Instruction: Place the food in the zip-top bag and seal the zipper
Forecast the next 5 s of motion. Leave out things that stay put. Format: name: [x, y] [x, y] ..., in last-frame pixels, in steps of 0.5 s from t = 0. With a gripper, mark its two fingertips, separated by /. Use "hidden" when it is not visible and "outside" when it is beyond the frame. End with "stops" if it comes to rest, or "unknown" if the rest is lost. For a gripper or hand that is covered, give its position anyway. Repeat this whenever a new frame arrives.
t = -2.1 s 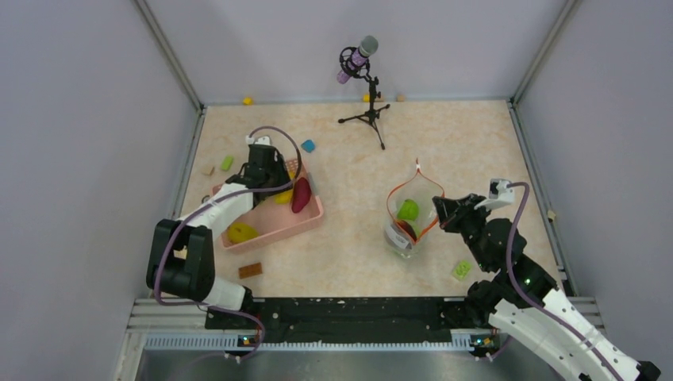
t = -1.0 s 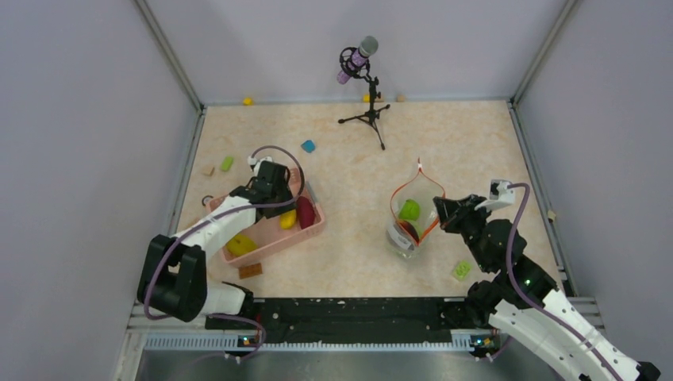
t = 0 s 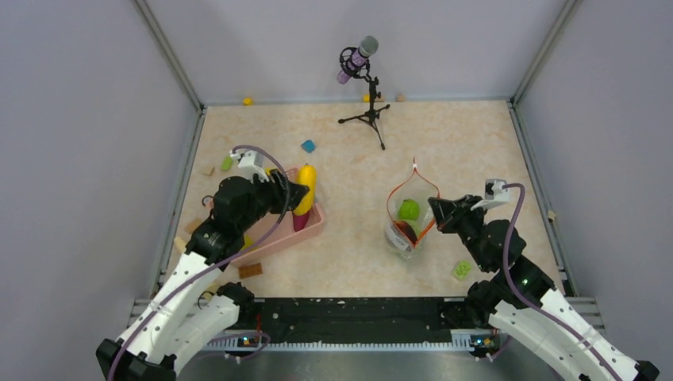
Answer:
long yellow toy fruit: [305, 189] [352, 190] [399, 190] [412, 201] [412, 208] [416, 206] stops
left gripper: [301, 201]/[309, 189] [346, 203]/[355, 192] [392, 205]/[401, 194] [409, 212]/[422, 197] [408, 225]/[424, 201] [385, 224]/[397, 197] [332, 216]/[343, 195] [289, 215]/[301, 203] [287, 220]/[301, 207] [289, 224]/[305, 211] [291, 223]/[307, 212]

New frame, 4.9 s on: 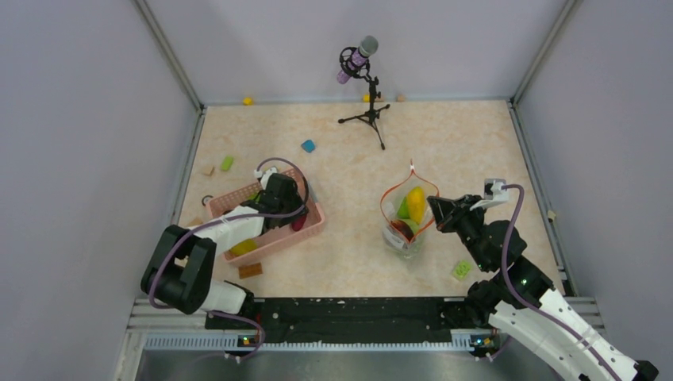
purple toy sweet potato: [300, 216] [319, 207] [349, 194] [378, 180] [413, 182] [416, 196] [409, 217] [407, 215] stops
left gripper: [291, 223]/[307, 212] [311, 217]/[326, 206] [341, 209]/[355, 198] [372, 200]/[383, 191] [407, 199]/[416, 190] [410, 206]/[422, 196] [403, 217]/[421, 202] [356, 209]/[366, 191] [295, 208]/[303, 190] [251, 225]/[268, 208] [253, 222]/[269, 206]

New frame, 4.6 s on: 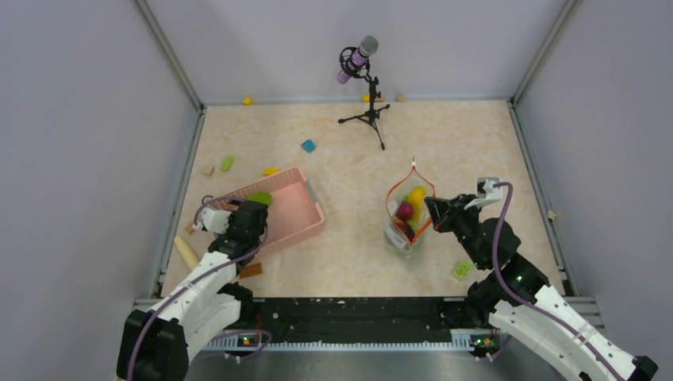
green toy starfruit: [257, 203] hidden hidden [278, 192] [291, 182] [306, 183] [320, 183] [359, 187] [409, 195] [410, 213] [415, 217]
left gripper: [250, 224]/[267, 209] [253, 222]/[269, 205] [259, 216]/[272, 198] [270, 202]/[279, 185] [285, 191]/[295, 174] [298, 191]/[312, 171] [312, 192]/[330, 168] [351, 195]/[371, 171] [404, 203]/[425, 183] [411, 212]/[434, 192] [409, 219]/[433, 196]

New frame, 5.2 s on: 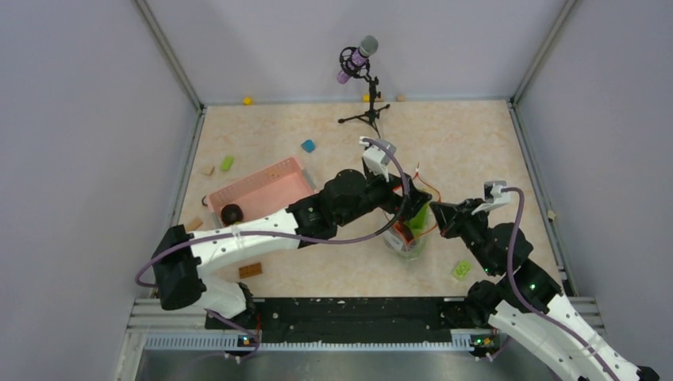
yellow toy pear: hidden hidden hidden [245, 237] [245, 236] [247, 235] [250, 232] [256, 227] [262, 222] [294, 203] [341, 182]
left gripper: [407, 221]/[431, 197] [348, 211]/[350, 185] [276, 228]/[286, 210] [252, 233]/[270, 215] [245, 236]/[268, 217] [241, 239]/[265, 218] [242, 239]/[266, 217] [247, 235]/[270, 214] [252, 231]/[273, 210] [288, 211]/[306, 192] [342, 192]/[350, 172]

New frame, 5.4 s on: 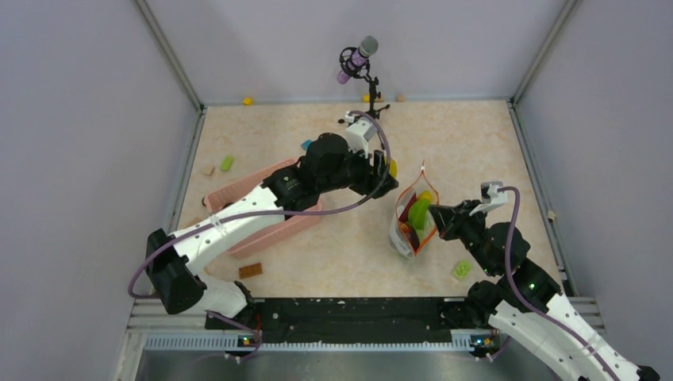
yellow toy pear: [388, 169] [419, 187] [420, 189] [422, 223] stops
left gripper: [394, 187]/[387, 162] [422, 201]/[418, 175] [428, 207]/[427, 181] [423, 219]/[430, 188] [382, 217]/[392, 192] [325, 220]/[329, 197] [277, 220]/[290, 204] [254, 218]/[272, 202] [240, 217]/[258, 200] [237, 220]/[254, 203] [236, 222]/[252, 206]

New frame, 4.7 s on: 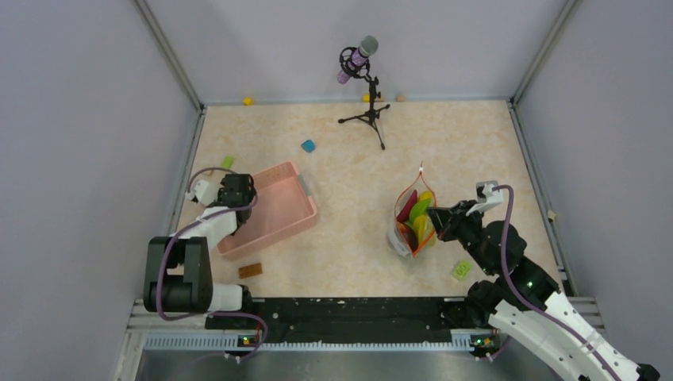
dark round toy fruit: hidden hidden hidden hidden hidden hidden [304, 179] [339, 176] [397, 196] [410, 203] hidden
left gripper: [237, 222]/[252, 205] [236, 222]/[251, 207] [233, 221]/[249, 206] [234, 218]/[251, 202] [241, 214]/[261, 191] [270, 205]/[288, 186] [300, 197]/[314, 182] [334, 200]/[353, 184] [389, 218]/[406, 208] [406, 222]/[423, 211] [406, 228]/[425, 210]

